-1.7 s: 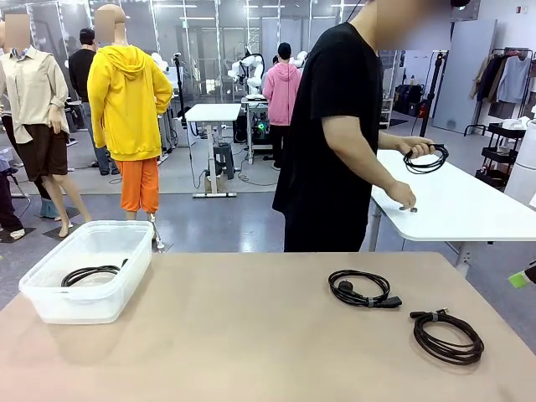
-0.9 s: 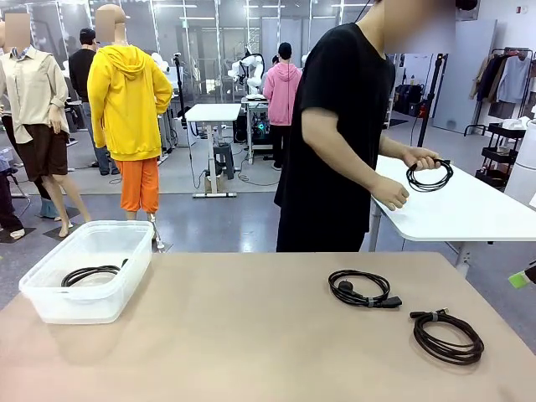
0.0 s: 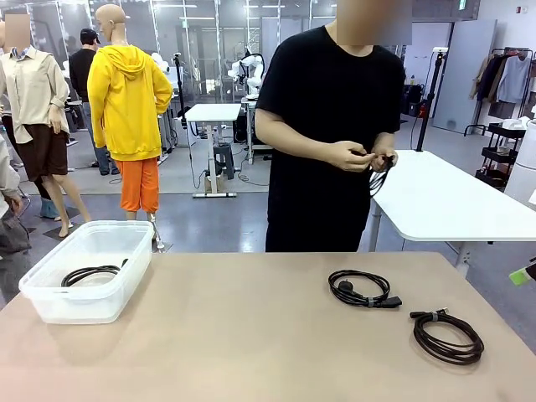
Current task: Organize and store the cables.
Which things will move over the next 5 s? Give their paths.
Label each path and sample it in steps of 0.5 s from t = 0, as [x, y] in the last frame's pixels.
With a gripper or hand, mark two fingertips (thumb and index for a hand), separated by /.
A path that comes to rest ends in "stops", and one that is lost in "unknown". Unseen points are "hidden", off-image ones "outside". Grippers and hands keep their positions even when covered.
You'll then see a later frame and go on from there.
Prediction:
coiled black power cord with plug: [363, 289] [363, 289] [363, 289] [363, 289] [363, 289] [363, 289] [363, 289] [363, 287] [365, 269] [348, 265] [283, 276]
coiled black cable with slim connectors: [379, 175] [348, 172] [316, 170] [293, 170] [283, 169] [290, 165] [305, 159] [320, 152] [334, 159] [337, 159] [339, 156]
small grey velcro cable tie: [372, 157] [344, 156] [316, 156] [291, 155] [280, 152] [289, 146] [306, 140] [323, 134] [338, 146] [341, 140] [343, 135]
hand on the left: [367, 153]/[374, 156] [340, 154]/[344, 157] [313, 155]/[315, 158] [288, 154]/[290, 157] [277, 151]/[276, 156] [285, 145]/[283, 153] [302, 139]/[300, 148] [318, 132]/[319, 140] [334, 141]/[332, 148] [334, 139]/[340, 138] [333, 136]/[339, 135]
hand on the right: [390, 154]/[390, 163] [351, 150]/[355, 161] [317, 148]/[322, 161] [295, 147]/[296, 160] [285, 145]/[284, 158] [295, 140]/[294, 152] [312, 136]/[313, 145] [327, 131]/[328, 139] [340, 138]/[344, 147] [346, 134]/[348, 145] [347, 128]/[348, 136]
robot's right gripper: [534, 264]/[514, 279] [484, 227]/[471, 251] [418, 241]/[414, 266] [381, 262]/[386, 287] [369, 281]/[375, 304] [369, 290]/[376, 312] [369, 302]/[371, 309] [369, 299]/[370, 304] [369, 275]/[370, 279] [351, 271]/[352, 275] [287, 284]/[286, 289]

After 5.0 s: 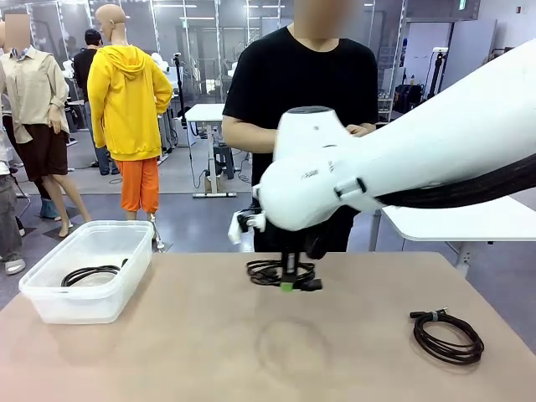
coiled black power cord with plug: [283, 276] [256, 299] [250, 317] [255, 326] stops
hand on the left: [333, 136]/[339, 135] [333, 136]/[337, 134] [331, 135]/[335, 133] [329, 134]/[334, 130] [330, 133]/[334, 129] [331, 131]/[335, 131] [332, 130]/[335, 134] [332, 132]/[334, 138] [334, 134]/[336, 141] [338, 135]/[338, 144] [348, 136]/[348, 144]
hand on the right: [347, 128]/[348, 136] [343, 128]/[340, 136] [339, 126]/[336, 134] [337, 124]/[334, 132] [337, 124]/[334, 131] [338, 125]/[336, 132] [339, 126]/[338, 134] [337, 129]/[338, 135] [339, 131]/[341, 137] [342, 133]/[344, 139] [353, 133]/[354, 139]
robot's left gripper: outside outside outside outside outside [108, 231]/[109, 212] [149, 265]/[156, 242] [179, 293]/[189, 268] [198, 302]/[208, 276] [198, 302]/[208, 275] [227, 324]/[232, 294]
robot's right gripper: [287, 284]/[286, 289] [252, 312]/[252, 318] [254, 330]/[253, 336] [258, 325]/[256, 351] [267, 306]/[260, 336] [328, 281]/[323, 307] [417, 274]/[417, 299] [509, 266]/[506, 288] [526, 281]/[533, 311] stops

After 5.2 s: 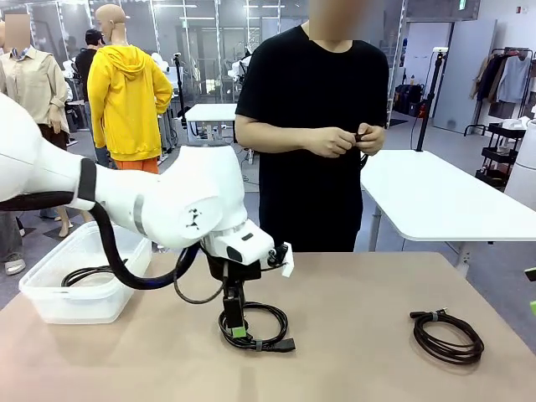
coiled black power cord with plug: [255, 327] [255, 327] [255, 327] [255, 327] [256, 322] [255, 304] [246, 282] [230, 263] [206, 237] [138, 216] [105, 217]
coiled black cable with slim connectors: [352, 153] [367, 150] [375, 173] [374, 185] [377, 185] [361, 199] [343, 235] [333, 269] [326, 300] [324, 306] [324, 306]
small grey velcro cable tie: [357, 138] [362, 144] [372, 171] [369, 184] [381, 184] [362, 203] [347, 241] [337, 277] [327, 314] [325, 322] [325, 322]
hand on the left: [354, 136]/[354, 143] [366, 137]/[363, 150] [362, 164]/[362, 176] [358, 179]/[359, 189] [361, 179]/[362, 192] [352, 185]/[345, 199] [332, 222]/[323, 231] [318, 242]/[310, 251] [306, 252]/[303, 261] [253, 250]/[248, 260] [239, 250]/[233, 260]
hand on the right: [359, 132]/[360, 139] [374, 142]/[384, 154] [370, 165]/[391, 176] [368, 177]/[394, 184] [370, 178]/[395, 192] [360, 193]/[383, 203] [358, 208]/[351, 215] [357, 220]/[350, 226] [357, 231]/[358, 237] [344, 237]/[346, 243] [334, 238]/[337, 244]
robot's left gripper: [239, 333]/[241, 302] [246, 344]/[249, 313] [256, 353]/[258, 322] [259, 351]/[259, 341] [261, 350]/[261, 343] [258, 318]/[258, 314] [240, 290]/[243, 284] [241, 294]/[243, 288] [216, 262]/[219, 257] [100, 223]/[104, 216] [85, 234]/[89, 228]

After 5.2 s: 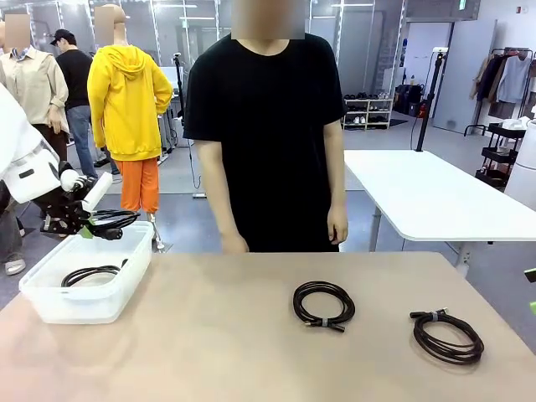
coiled black power cord with plug: [103, 223] [103, 224] [94, 240] [97, 254] [100, 268] stops
hand on the left: [247, 250]/[240, 260] [237, 248]/[231, 259] [264, 240]/[260, 248] [248, 242]/[244, 250] [232, 245]/[228, 251] [199, 247]/[194, 254] [193, 248]/[188, 254] [205, 247]/[200, 254] [218, 247]/[213, 254] stops
hand on the right: [331, 237]/[334, 244] [332, 240]/[334, 247] [345, 245]/[347, 251] [330, 245]/[333, 252] [316, 246]/[320, 253] [289, 248]/[293, 255] [284, 249]/[288, 256] [294, 248]/[299, 256] [304, 248]/[309, 255] stops
robot's left gripper: [89, 236]/[93, 231] [88, 237]/[92, 232] [82, 253]/[85, 248] [91, 275]/[97, 261] [86, 278]/[94, 260] [81, 279]/[94, 252] [81, 279]/[94, 252] [81, 279]/[94, 252] [70, 256]/[82, 227] [2, 256]/[24, 224] outside/[0, 237]

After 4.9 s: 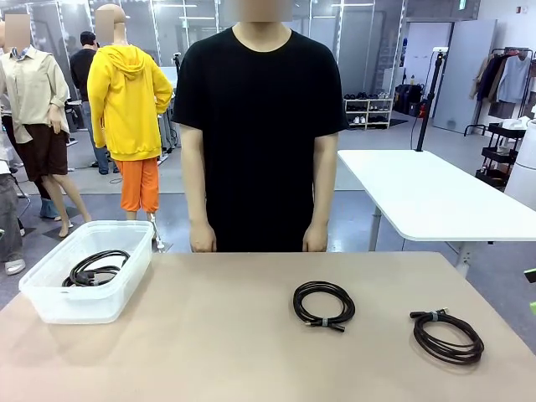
robot's left gripper: outside outside/[0, 234] outside/[7, 233] [65, 255]/[90, 222] [182, 271]/[197, 237] [213, 292]/[228, 260] [213, 290]/[228, 258] [300, 324]/[303, 292] [323, 314]/[316, 284] [326, 325]/[322, 295] [327, 330]/[325, 302]

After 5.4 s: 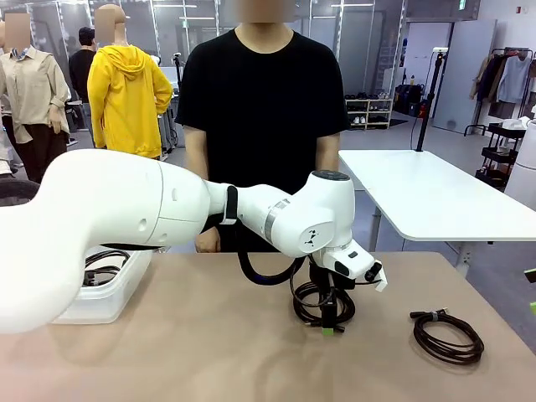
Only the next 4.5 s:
coiled black cable with slim connectors: [324, 306] [324, 306] [324, 301] [323, 287] [288, 260] [258, 255] [224, 249] [177, 236] [130, 222] [102, 214]
small grey velcro cable tie: [325, 322] [325, 323] [325, 317] [325, 300] [284, 270] [251, 266] [214, 262] [166, 248] [118, 235] [89, 226]
robot's left gripper: [327, 334]/[325, 307] [324, 334]/[323, 323] [324, 327]/[324, 324] [326, 316]/[326, 312] [292, 270]/[293, 266] [234, 271]/[236, 267] [235, 274]/[237, 269] [177, 225]/[179, 221] [110, 211]/[113, 207] [91, 246]/[93, 242]

